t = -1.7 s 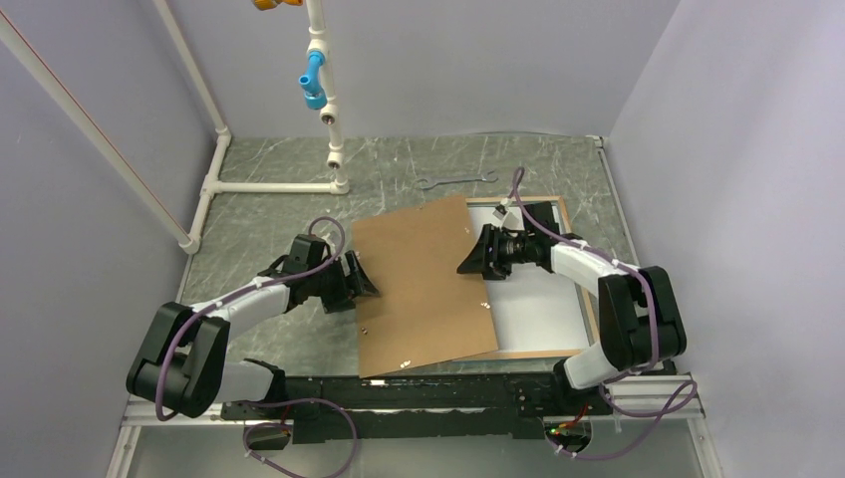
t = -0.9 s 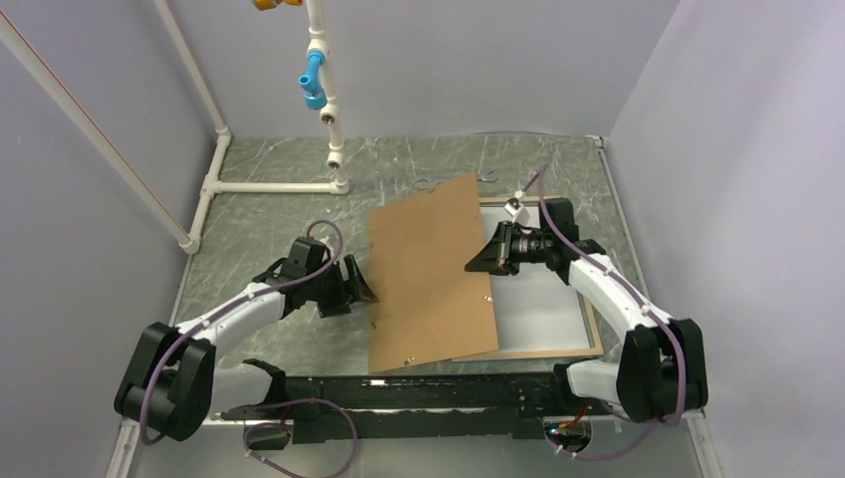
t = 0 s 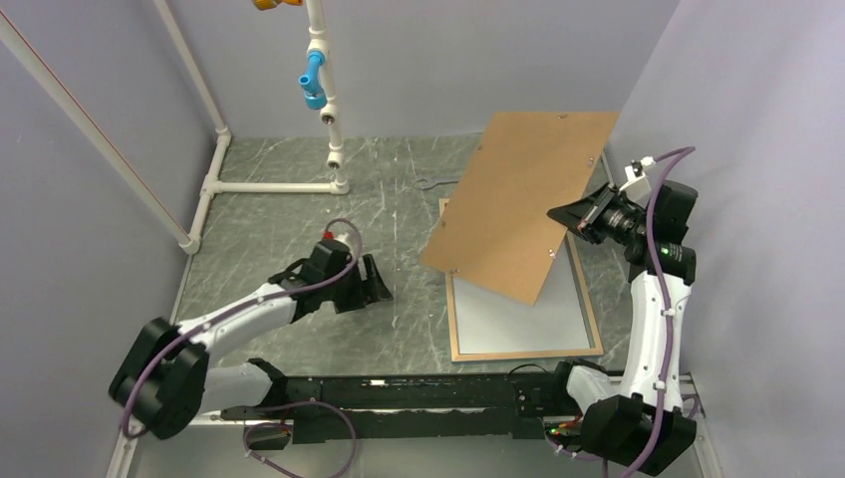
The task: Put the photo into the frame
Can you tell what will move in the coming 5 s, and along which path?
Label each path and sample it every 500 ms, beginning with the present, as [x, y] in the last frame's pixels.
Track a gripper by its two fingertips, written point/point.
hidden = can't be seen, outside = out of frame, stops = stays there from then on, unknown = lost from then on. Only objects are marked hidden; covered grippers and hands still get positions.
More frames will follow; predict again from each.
brown backing board: [520, 205] [545, 202] [559, 201] [548, 203] [520, 212] [495, 223] [475, 237] [450, 261] [445, 266] stops
wooden picture frame: [514, 273] [514, 273] [513, 276] [493, 282] [450, 283] [434, 283] stops
robot's left gripper: [365, 304]/[391, 296] [444, 298]/[468, 297] [446, 305]/[455, 305] [423, 305]/[423, 305] [378, 315]/[379, 315] [351, 318]/[382, 311] [342, 303]/[367, 292] [349, 311]/[365, 302] [353, 313]/[364, 307] [359, 310]/[366, 306] [365, 306]/[370, 304]
robot's right gripper: [550, 211]/[551, 211] [579, 208]/[579, 209] [582, 211]/[582, 211] [576, 215]/[576, 215] [556, 218]/[556, 218] [526, 228]/[526, 228] [512, 236]/[513, 236] [489, 251]/[489, 251] [477, 260]/[477, 260] [476, 256]/[476, 256] [474, 252]/[474, 253]

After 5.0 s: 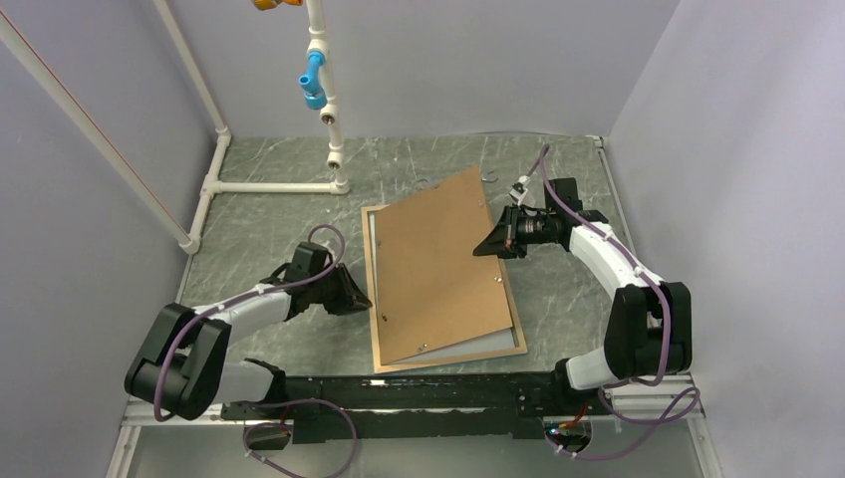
brown backing board: [438, 267] [437, 265] [436, 267] [429, 276] [424, 283] stops
wooden picture frame: [436, 277] [436, 277] [435, 278] [429, 283] [423, 288] stops
robot's left gripper: [365, 306]/[370, 303] [363, 305]/[367, 303] [362, 305]/[366, 303] [345, 308]/[368, 298] [345, 279]/[372, 270] [350, 285]/[376, 276] [353, 287]/[384, 281] [347, 289]/[382, 284] [332, 296]/[370, 290] [336, 309]/[372, 303] [354, 311]/[386, 305]
robot's right gripper: [474, 252]/[474, 253] [473, 249]/[473, 250] [472, 257]/[472, 258] [467, 267]/[469, 268] [465, 284]/[477, 289] [456, 288]/[475, 294] [447, 289]/[477, 293] [447, 292]/[481, 290] [456, 294]/[492, 289] [468, 293]/[503, 296] [467, 298]/[498, 306]

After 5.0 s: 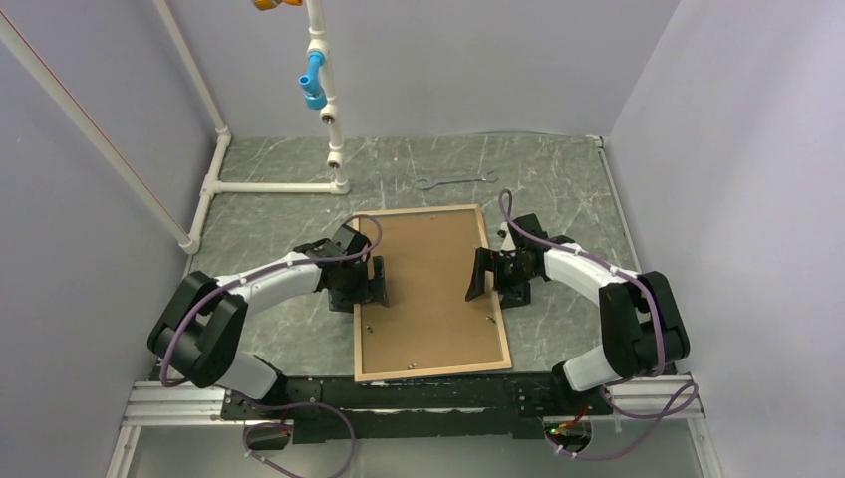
brown backing board: [424, 287] [430, 271] [429, 269] [428, 268] [428, 268] [428, 268] [427, 267] [421, 265] stops
wooden picture frame: [424, 287] [430, 271] [429, 269] [428, 268] [428, 268] [428, 268] [427, 267] [421, 265] stops
robot's left gripper: [355, 310]/[387, 304] [363, 286]/[395, 282] [354, 298]/[389, 294] [352, 308]/[383, 303] [357, 304]/[375, 301] [360, 302]/[364, 302] [348, 301]/[379, 296] [337, 302]/[368, 294] [335, 305]/[366, 298] stops
robot's right gripper: [467, 298]/[498, 306] [468, 287]/[500, 294] [468, 281]/[500, 287] [468, 292]/[500, 298] [467, 293]/[500, 299] [468, 293]/[500, 299] [468, 296]/[502, 300] [454, 299]/[489, 296] [466, 301]/[497, 298] [474, 303]/[490, 301] [481, 303]/[489, 301]

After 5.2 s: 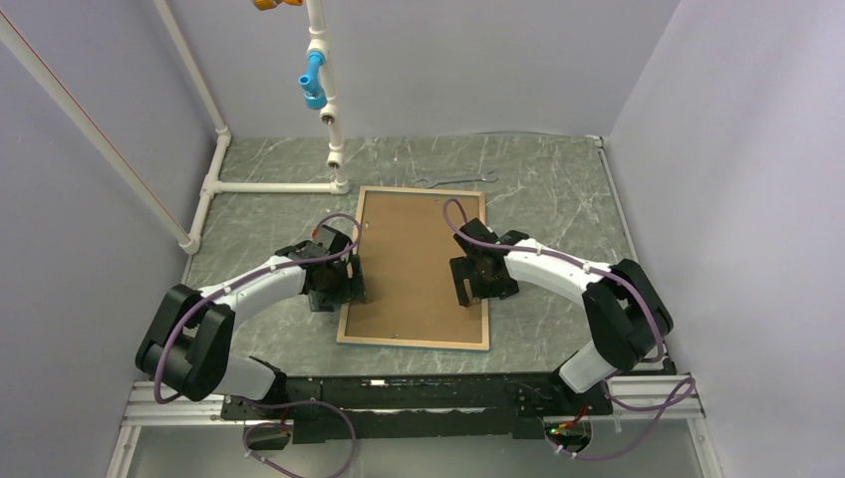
brown backing board: [417, 264] [420, 271] [424, 281] [424, 289] [418, 290] [407, 290] stops
wooden picture frame: [417, 264] [420, 271] [424, 281] [424, 289] [418, 290] [407, 290] stops
robot's left gripper: [333, 308]/[364, 300] [345, 305]/[372, 299] [349, 332]/[380, 329] [339, 324]/[370, 315] [341, 292]/[370, 283] [335, 299]/[362, 290] [329, 305]/[357, 295] [329, 307]/[357, 297] [330, 307]/[357, 297] [327, 305]/[356, 296] [324, 263]/[352, 254]
robot's right gripper: [466, 303]/[499, 296] [453, 305]/[487, 304] [461, 332]/[496, 329] [470, 293]/[504, 300] [460, 269]/[492, 275] [444, 274]/[478, 274] [451, 257]/[484, 256] [458, 253]/[478, 253] [468, 253]/[474, 253] [456, 258]/[487, 258] [459, 263]/[491, 267]

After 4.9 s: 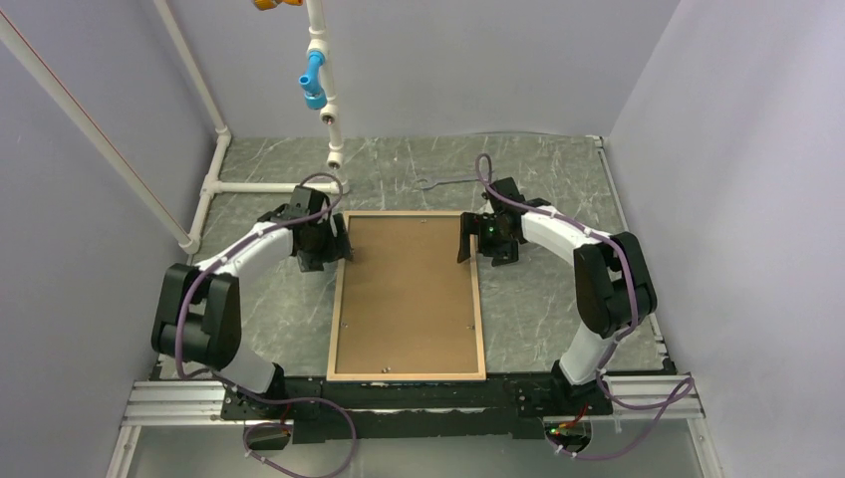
brown backing board: [407, 290] [407, 290] [407, 290] [407, 290] [408, 292] [409, 292] [411, 293] [427, 289] [439, 283] [424, 285] [417, 286]
wooden picture frame: [407, 290] [407, 290] [407, 290] [407, 290] [408, 292] [409, 292] [411, 293] [427, 289] [439, 283] [424, 285] [417, 286]
robot's left gripper: [324, 268]/[352, 259] [328, 256]/[352, 250] [335, 253]/[356, 249] [345, 249]/[346, 249] [338, 256]/[362, 249] [335, 291]/[359, 283] [342, 306]/[366, 300] [356, 281]/[379, 279] [390, 237]/[414, 239] [353, 298]/[380, 295] [341, 326]/[367, 321]
robot's right gripper: [459, 261]/[491, 264] [458, 266]/[490, 270] [458, 268]/[490, 271] [458, 269]/[490, 273] [460, 272]/[492, 275] [463, 287]/[495, 291] [467, 300]/[482, 300] [480, 317]/[489, 318] [455, 340]/[482, 345] [440, 330]/[472, 334] [437, 325]/[468, 330]

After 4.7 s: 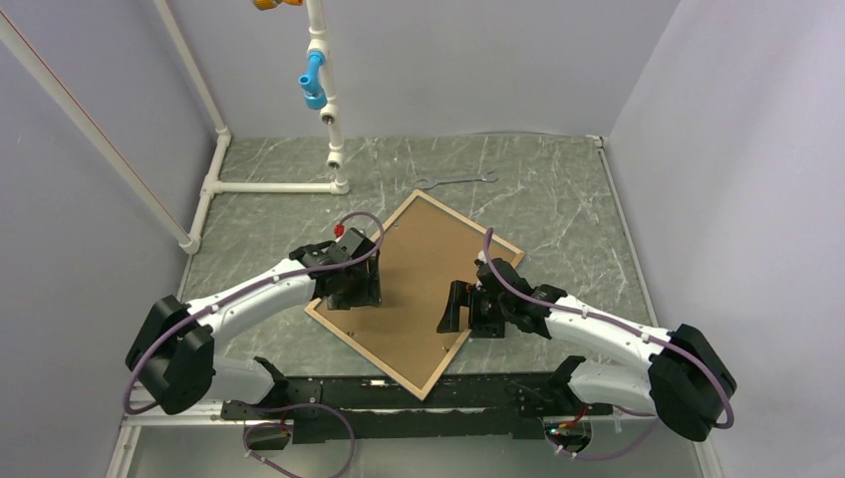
brown backing board: [416, 287] [419, 285] [425, 285] [448, 297] [454, 303] [450, 302] [436, 295] stops
wooden picture frame: [416, 287] [419, 285] [425, 285] [448, 297] [454, 303] [450, 302] [436, 295] stops
robot's left gripper: [350, 306]/[377, 303] [335, 341]/[360, 333] [354, 343]/[365, 339] [367, 299]/[368, 299] [345, 302]/[369, 299] [358, 306]/[378, 300] [340, 291]/[361, 283] [338, 277]/[356, 271] [347, 272]/[358, 270] [350, 270]/[351, 270] [345, 274]/[357, 271]
robot's right gripper: [438, 329]/[469, 333] [432, 315]/[463, 319] [434, 301]/[465, 306] [480, 279]/[511, 290] [526, 266]/[558, 285] [512, 284]/[543, 302] [496, 281]/[528, 296] stops

